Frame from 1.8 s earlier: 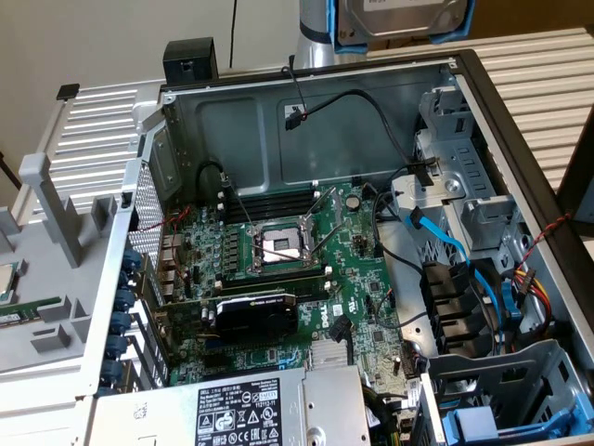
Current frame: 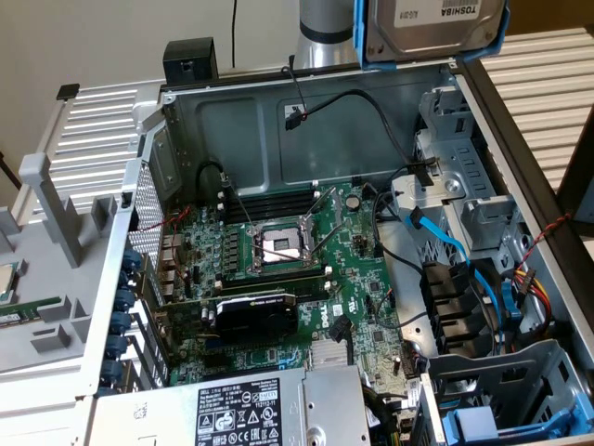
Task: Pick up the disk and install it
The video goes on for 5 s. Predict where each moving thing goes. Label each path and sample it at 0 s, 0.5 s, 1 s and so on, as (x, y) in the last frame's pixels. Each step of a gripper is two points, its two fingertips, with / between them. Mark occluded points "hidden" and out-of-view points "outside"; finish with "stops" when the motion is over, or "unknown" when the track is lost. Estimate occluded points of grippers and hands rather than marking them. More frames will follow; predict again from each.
hard disk in blue caddy: (431, 28) (440, 30) (449, 32) (459, 34) (468, 36) (476, 38) (484, 40) (493, 43) (500, 45) (508, 46) (518, 48)

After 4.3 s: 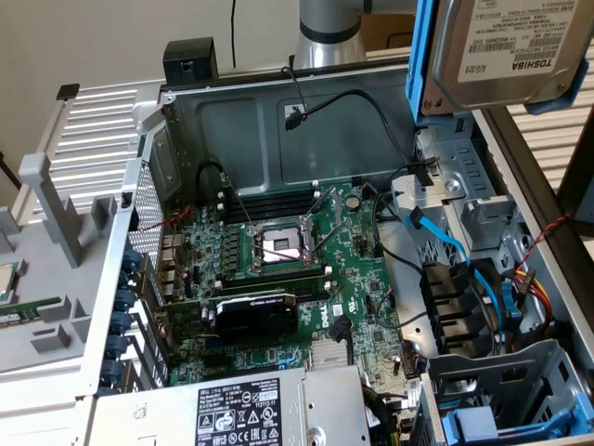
hard disk in blue caddy: (504, 46) (514, 48) (523, 50) (533, 54) (538, 57) (543, 61) (549, 65) (563, 77) (570, 84) (569, 82) (567, 78)

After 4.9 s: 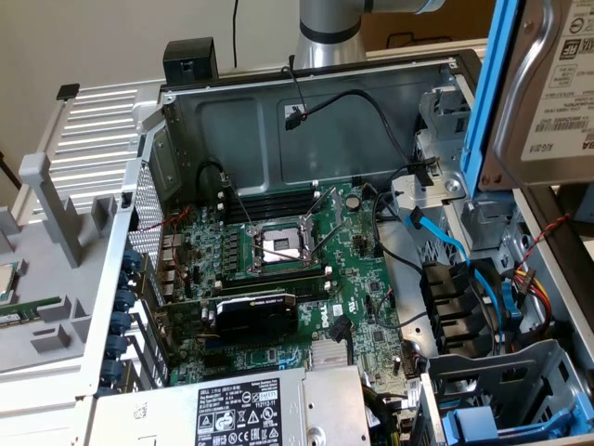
hard disk in blue caddy: (568, 79) (565, 76) (561, 73) (561, 72) (561, 73) (561, 75) (562, 85) (563, 100) (564, 115) (564, 130) (566, 150)

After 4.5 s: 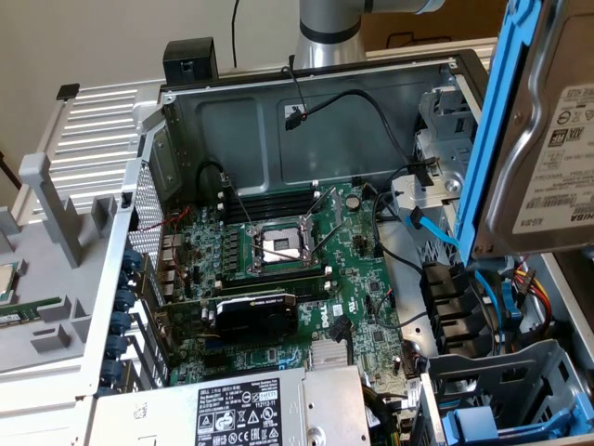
hard disk in blue caddy: (564, 130) (566, 150) (567, 169) (565, 185) (564, 201) (562, 217) (560, 233) (557, 247) (551, 259) (546, 271) (542, 280)
robot gripper: outside outside outside outside outside outside (592, 186)/(588, 153) (591, 196)/(585, 163) (587, 214)/(579, 180) (582, 231)/(574, 197) (579, 245)/(569, 210)

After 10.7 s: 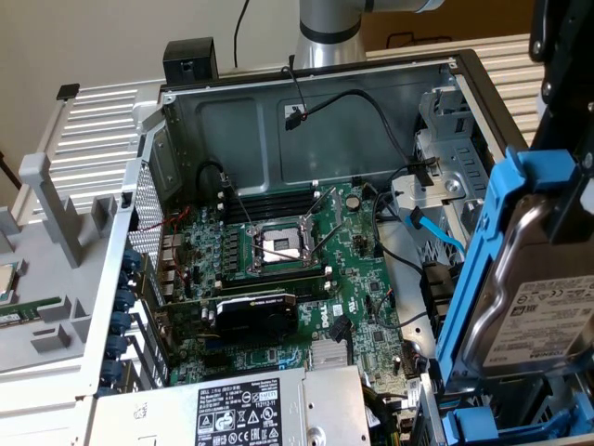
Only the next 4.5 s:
hard disk in blue caddy: (535, 277) (533, 280) (532, 284) (531, 286) stops
robot gripper: (569, 242)/(560, 207) (566, 246)/(557, 212) (564, 250)/(555, 217) (562, 253)/(553, 220) (562, 254)/(552, 220) (561, 254)/(552, 220) (559, 254)/(550, 221) (558, 255)/(549, 222) stops

